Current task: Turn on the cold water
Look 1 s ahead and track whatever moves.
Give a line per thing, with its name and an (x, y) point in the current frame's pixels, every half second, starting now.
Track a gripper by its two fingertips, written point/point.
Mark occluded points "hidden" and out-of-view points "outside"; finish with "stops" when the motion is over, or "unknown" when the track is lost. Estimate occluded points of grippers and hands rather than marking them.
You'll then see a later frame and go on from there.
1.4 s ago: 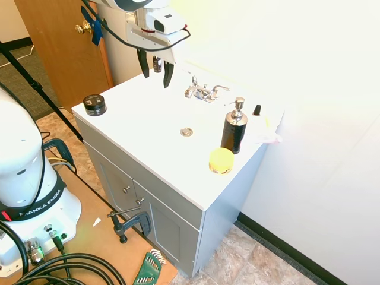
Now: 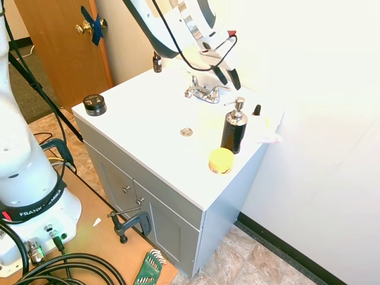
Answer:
robot gripper with black fingers: (226, 84)/(238, 90) (223, 92)/(235, 97) (211, 93)/(224, 99)

